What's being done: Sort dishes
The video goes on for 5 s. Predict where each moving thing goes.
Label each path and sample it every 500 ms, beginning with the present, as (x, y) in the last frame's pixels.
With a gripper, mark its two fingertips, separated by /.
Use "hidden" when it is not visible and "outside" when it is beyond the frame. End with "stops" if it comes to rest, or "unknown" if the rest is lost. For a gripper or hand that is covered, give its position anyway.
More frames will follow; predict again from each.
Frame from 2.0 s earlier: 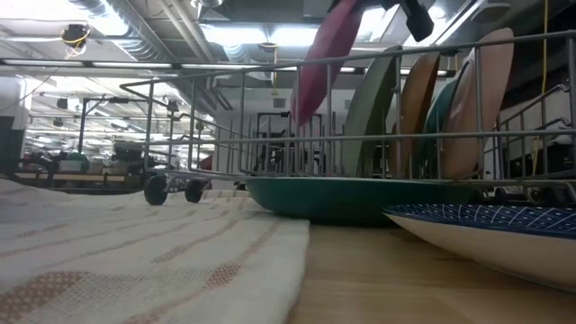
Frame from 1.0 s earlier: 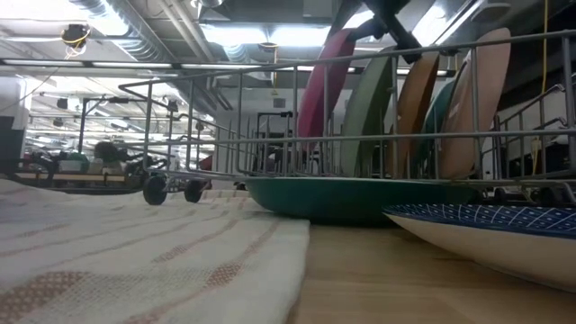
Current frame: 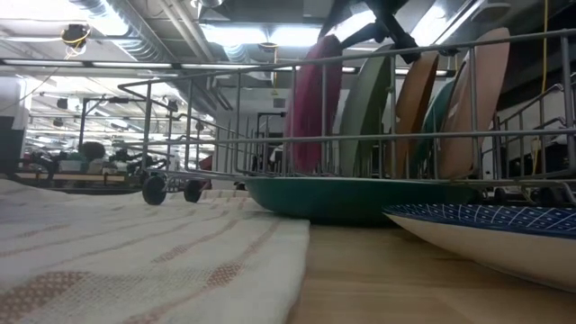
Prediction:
magenta plate: (315, 105) (303, 107) (303, 114) stops
left gripper: outside outside outside outside outside outside outside outside outside (343, 67)/(332, 76) (338, 76)/(328, 88)
right gripper: (320, 40)/(335, 49) (318, 40)/(331, 57) (319, 46)/(330, 57) (316, 41)/(325, 54) (316, 32)/(326, 47) (315, 28)/(326, 42) outside outside outside outside outside

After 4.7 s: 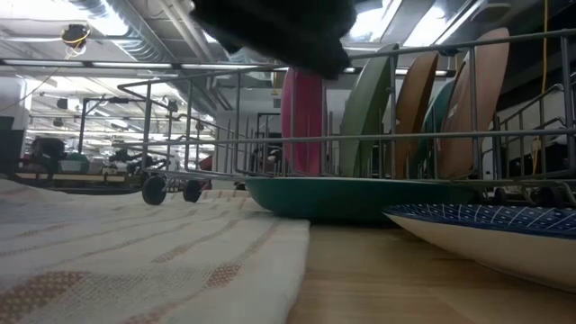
blue patterned plate: (513, 240) (513, 240) (502, 243) (491, 245) (480, 243) (460, 236) (448, 231) (436, 227) (429, 224) (427, 222) (421, 216)
left gripper: (343, 67)/(332, 76) (336, 81)/(327, 94) (331, 93)/(323, 106) (316, 192)/(316, 182) (300, 267)/(309, 245) (273, 248)/(283, 233) (243, 173)/(254, 162) (197, 128)/(207, 121) (142, 77)/(146, 81) (115, 13)/(111, 34) (213, 34)/(205, 89)

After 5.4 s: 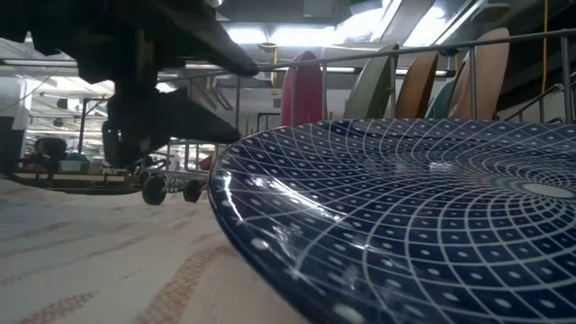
blue patterned plate: (420, 216) (419, 213) (418, 209) (420, 203) (425, 193) (409, 42) hidden (255, 9) (258, 28) (264, 59) (268, 69)
left gripper: (256, 71)/(239, 138) (308, 86)/(285, 142) (360, 102)/(331, 146) (392, 113)/(362, 147) (394, 117)/(372, 145) (388, 24)/(374, 32) outside outside outside (268, 31)/(261, 34) (271, 34)/(264, 38)

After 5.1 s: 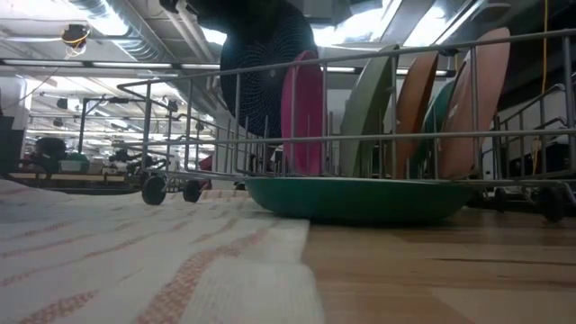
magenta plate: (302, 114) (309, 112) (310, 108) (310, 104) (307, 103) (307, 103) (310, 103) (312, 103) stops
blue patterned plate: (269, 70) (274, 83) (276, 86) (278, 89) (278, 88) (278, 87) (274, 92) (269, 97) (266, 100) stops
wire dish rack: (360, 124) (362, 121) (360, 118) (357, 114) (355, 112) (354, 111) (356, 111) (358, 112) stops
olive green plate: (366, 112) (374, 110) (379, 106) (382, 101) (381, 99) (381, 98) (384, 99) (387, 99) (390, 100) stops
orange plate: (414, 114) (420, 112) (428, 109) (434, 105) (435, 103) (435, 102) (437, 102) (440, 102) stops
small teal dish: (437, 128) (444, 126) (452, 125) (459, 122) (460, 121) (460, 121) (464, 121) (467, 121) stops
peach plate: (473, 105) (487, 103) (501, 98) (514, 93) (517, 90) (517, 88) (521, 89) (524, 90) stops
left gripper: (272, 35)/(265, 39) (278, 44)/(271, 48) (279, 44)/(272, 47) (279, 43)/(272, 46) (279, 40)/(272, 44) (279, 38)/(272, 42) (275, 38)/(268, 43) (271, 38)/(263, 44) (268, 39)/(256, 44) (269, 39)/(248, 42) (274, 34)/(252, 40)

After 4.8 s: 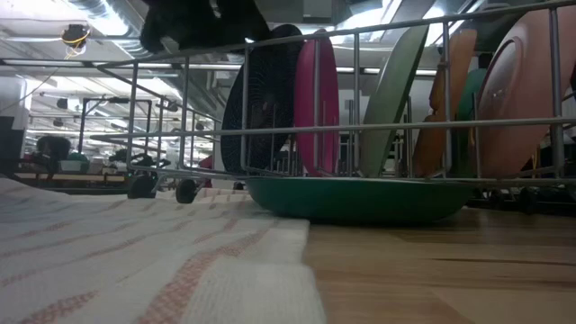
magenta plate: (317, 104) (317, 104) (317, 104) (317, 104) (318, 106) (317, 112) (318, 117) stops
blue patterned plate: (265, 100) (265, 100) (265, 100) (265, 100) (266, 103) (270, 109) (274, 114) stops
wire dish rack: (361, 113) (361, 113) (361, 113) (361, 113) (363, 115) (366, 123) (368, 128) stops
olive green plate: (392, 101) (392, 101) (392, 101) (392, 101) (391, 104) (384, 111) (381, 116) stops
orange plate: (444, 103) (444, 103) (444, 103) (444, 103) (442, 106) (430, 113) (424, 118) stops
small teal dish: (471, 122) (471, 122) (471, 122) (471, 122) (468, 123) (454, 127) (447, 130) stops
peach plate: (527, 92) (527, 92) (527, 92) (527, 92) (521, 95) (497, 105) (484, 112) stops
left gripper: (271, 38)/(249, 40) (277, 30)/(255, 41) outside outside (202, 76)/(193, 87) (224, 89)/(213, 99) (240, 98)/(229, 106) (230, 73)/(222, 85) (287, 84)/(279, 99) (330, 137)/(315, 147) (345, 167)/(328, 174)

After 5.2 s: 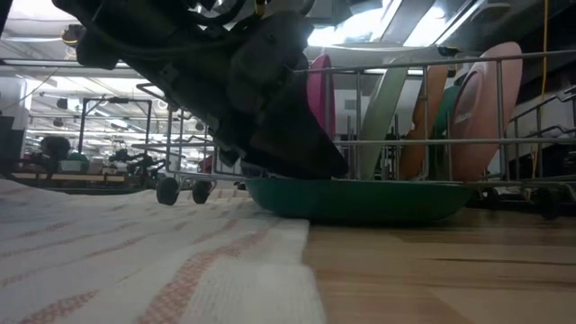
large teal plate: (362, 200) (365, 202) (371, 204) (385, 210) (394, 217) (387, 220) stops
striped white towel: (155, 257) (156, 254) (158, 250) (158, 245) (148, 249) (137, 259) stops
peach plate: (484, 112) (486, 111) (491, 110) (496, 109) stops
left gripper: (346, 171)/(329, 177) (347, 169)/(331, 182) (344, 166)/(326, 186) (325, 153)/(311, 186) (274, 144)/(263, 178) (235, 111)/(201, 146) (235, 75)/(190, 122) (206, 133)/(192, 149) (176, 191)/(194, 176) stops

